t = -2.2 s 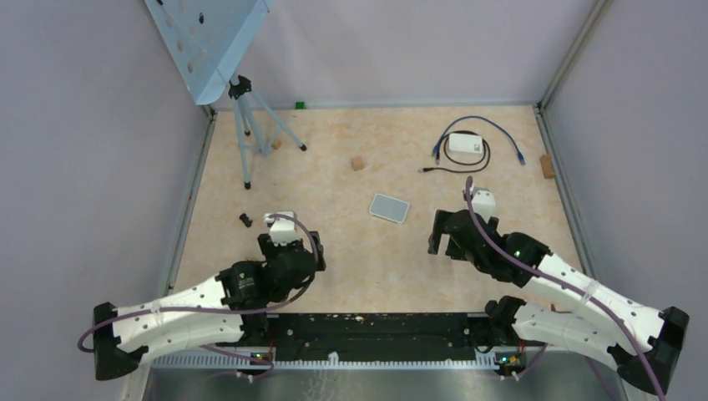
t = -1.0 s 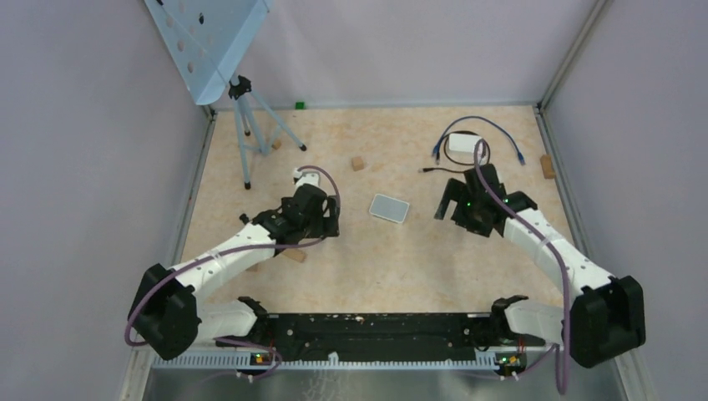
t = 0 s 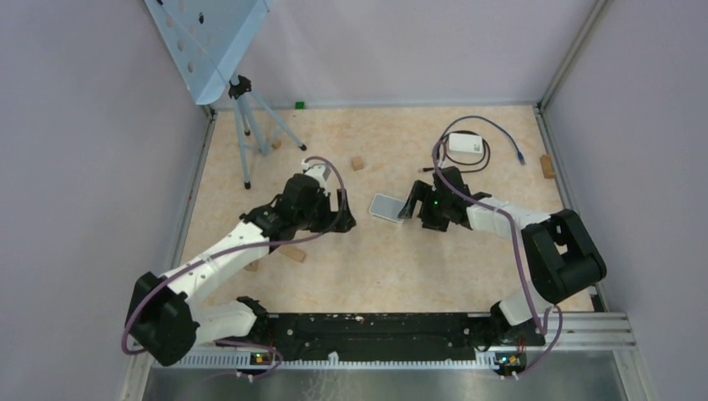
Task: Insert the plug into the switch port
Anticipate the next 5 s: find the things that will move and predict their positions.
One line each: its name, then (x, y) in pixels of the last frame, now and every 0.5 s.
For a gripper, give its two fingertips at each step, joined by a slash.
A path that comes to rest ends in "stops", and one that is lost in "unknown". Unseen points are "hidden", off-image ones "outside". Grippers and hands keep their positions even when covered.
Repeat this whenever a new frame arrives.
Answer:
grey network switch: (388, 207) (370, 208) (344, 226) stops
robot's left gripper: (326, 221)/(353, 222) (312, 224)/(341, 224) (299, 230)/(328, 230) (312, 216)/(340, 217) (320, 217)/(348, 220) (329, 229)/(354, 233) (314, 212)/(342, 214) (324, 221)/(350, 223) (326, 238)/(351, 239) (307, 227)/(335, 226) (303, 247)/(330, 247)
robot's right gripper: (400, 216)/(422, 225) (370, 199)/(386, 204) (342, 219)/(358, 214) (407, 187)/(429, 190) (421, 204)/(443, 209) (423, 215)/(445, 220) (424, 214)/(445, 219) (422, 217)/(444, 222) (423, 224)/(445, 229) (437, 195)/(459, 203) (431, 159)/(448, 164)

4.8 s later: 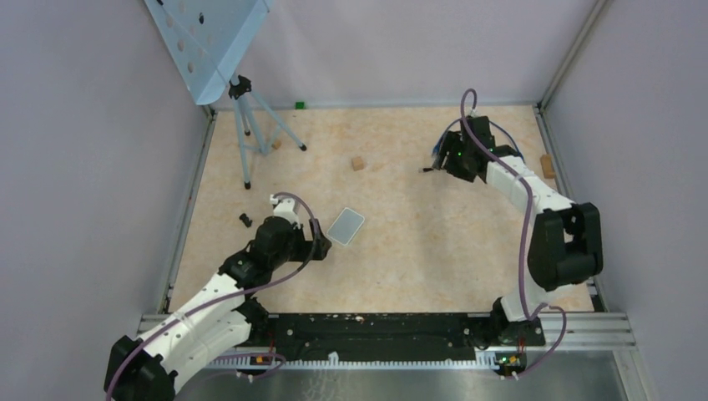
blue ethernet cable: (480, 128) (480, 128) (478, 130) (458, 140) (438, 131) (416, 161) (356, 191) (354, 256) stops
small white box: hidden hidden (465, 145) (459, 154) (445, 168) stops
coiled black cable: (462, 154) (462, 154) (462, 155) (455, 168) (446, 179) stops
robot's left gripper: (302, 242)/(329, 242) (303, 250)/(330, 251) (303, 250)/(330, 251) (302, 251)/(329, 250) (302, 251)/(329, 251) (307, 253)/(333, 251) (283, 234)/(308, 225) (261, 231)/(287, 218) (267, 232)/(296, 220) (260, 230)/(289, 219) (261, 230)/(291, 220)
robot's right gripper: (435, 167)/(454, 175) (426, 152)/(443, 158) (433, 150)/(436, 151) (418, 180)/(419, 180) (428, 165)/(430, 165) (428, 195)/(429, 194) (400, 233)/(400, 231) (435, 208)/(448, 187) (381, 195)/(406, 189) (312, 204)/(329, 205) (310, 218)/(322, 219)

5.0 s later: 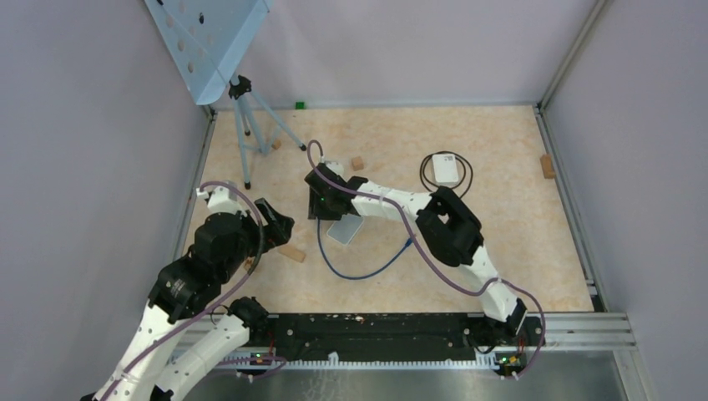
blue ethernet cable: (354, 256) (353, 256) (366, 254) (388, 242) (406, 246) (417, 237) (411, 237) (403, 242) (385, 236) (374, 229) (378, 227)
robot's left gripper: (261, 230)/(291, 220) (261, 230)/(290, 219) (243, 200)/(274, 197) (270, 187)/(295, 214) (313, 202)/(325, 241) (317, 201)/(327, 246) (331, 210)/(333, 255) (345, 202)/(342, 244) (369, 217)/(360, 265) (371, 219)/(366, 265) (363, 209)/(364, 256)
robot's right gripper: (310, 218)/(322, 219) (313, 223)/(313, 223) (329, 216)/(330, 216) (369, 215)/(369, 215) (388, 238)/(388, 237) (393, 248)/(393, 247) (402, 233)/(403, 232) (402, 235)/(402, 233) (378, 219)/(378, 218) (366, 218)/(366, 217) (375, 217)/(376, 216)

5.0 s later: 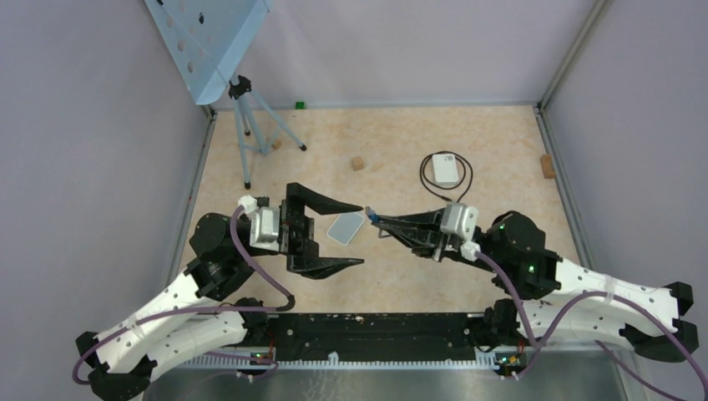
blue ethernet cable: (378, 227) (361, 230) (362, 230) (368, 230) (369, 230) (370, 234) (369, 241) (365, 247) (361, 248) (361, 247) (397, 221)
robot's left gripper: (363, 208)/(364, 256) (364, 208)/(366, 254) (365, 213)/(367, 248) (367, 218)/(368, 246) (365, 218)/(366, 246) (364, 220)/(365, 240) (364, 227)/(364, 227) (348, 235)/(348, 236) (350, 236)/(350, 237) (350, 235)/(350, 236) (341, 200)/(350, 241)
robot's right gripper: (371, 219)/(372, 217) (352, 228)/(353, 226) (352, 227)/(353, 225) (359, 224)/(360, 222) (361, 225)/(361, 223) (361, 228)/(361, 227) (360, 234)/(362, 229) (356, 251)/(362, 230) (343, 250)/(347, 233) (345, 242)/(347, 237) (350, 233)/(350, 231)

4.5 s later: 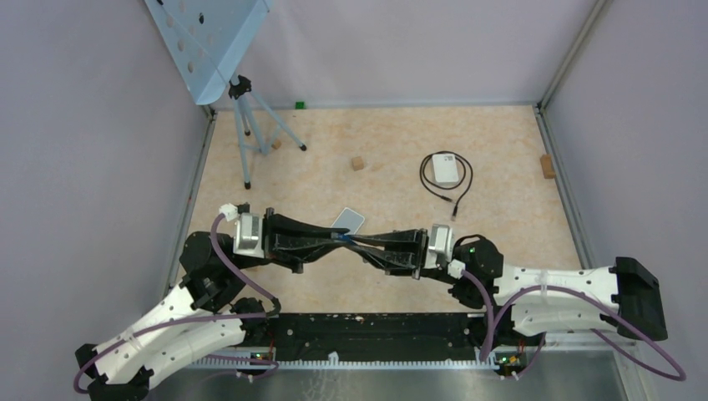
blue ethernet cable: (361, 247) (400, 219) (438, 191) (464, 256) (450, 260) (448, 258) (434, 261) (431, 262) stops
robot's left gripper: (350, 235)/(350, 236) (340, 199)/(350, 238) (321, 204)/(349, 211) (305, 228)/(332, 227) (314, 222)/(339, 221) (318, 226)/(341, 226) (326, 229)/(346, 230) (329, 229)/(346, 230) stops
robot's right gripper: (345, 242)/(346, 237) (352, 231)/(352, 229) (414, 168)/(415, 167) (392, 256)/(393, 255) (382, 262)/(383, 261) (382, 257)/(383, 256) (371, 253)/(371, 252) (369, 250)/(370, 249) stops

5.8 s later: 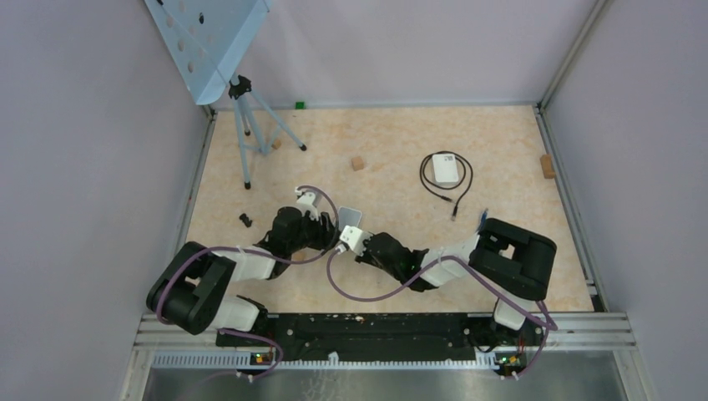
grey network switch: (347, 225) (347, 223) (347, 221) (351, 222) (358, 241) stops
blue ethernet cable: (427, 259) (426, 259) (426, 257) (428, 256) (439, 259) stops
robot's left gripper: (333, 233)/(344, 235) (333, 231)/(344, 234) (335, 228)/(347, 232) (337, 226)/(350, 229) (345, 246)/(364, 254) (340, 248)/(361, 255) (343, 251)/(361, 257) (344, 247)/(357, 250) (342, 246)/(354, 249) (340, 253)/(361, 259) (324, 240)/(349, 244)
robot's right gripper: (364, 242)/(365, 241) (362, 241)/(362, 240) (361, 239)/(361, 238) (362, 237)/(363, 236) (373, 265)/(373, 264) (375, 268)/(375, 267) (374, 267)/(375, 266) (371, 262)/(371, 261) (370, 259)/(370, 258) (375, 263)/(378, 258) (400, 241)/(421, 231)

